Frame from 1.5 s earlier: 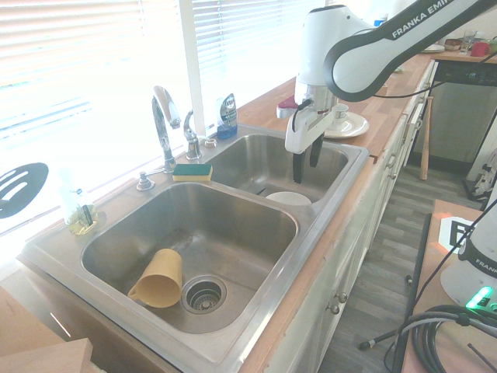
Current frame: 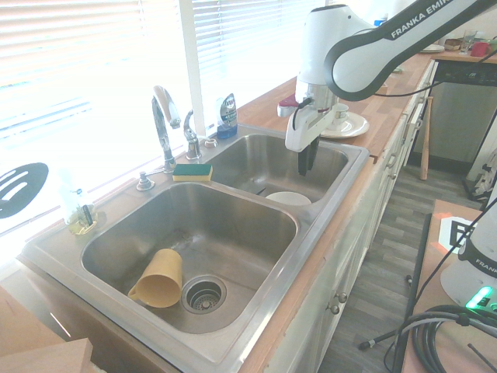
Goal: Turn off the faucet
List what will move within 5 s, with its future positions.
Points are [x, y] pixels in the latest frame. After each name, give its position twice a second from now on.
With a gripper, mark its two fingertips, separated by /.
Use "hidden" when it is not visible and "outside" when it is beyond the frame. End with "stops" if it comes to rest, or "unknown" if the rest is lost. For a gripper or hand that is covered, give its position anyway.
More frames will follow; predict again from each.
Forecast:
chrome faucet handle: [189, 125] [189, 125] [189, 125] [189, 125] [189, 125] [189, 125] [197, 129] stops
robot gripper: [302, 175]/[309, 169] [281, 157]/[283, 155] [237, 130]/[239, 129] [200, 110]/[202, 110] [188, 106]/[190, 105] [187, 113]/[189, 112] [193, 123]/[196, 122] [200, 124]/[203, 124] [227, 133]/[229, 132] [267, 156]/[269, 154] [292, 165]/[295, 164]

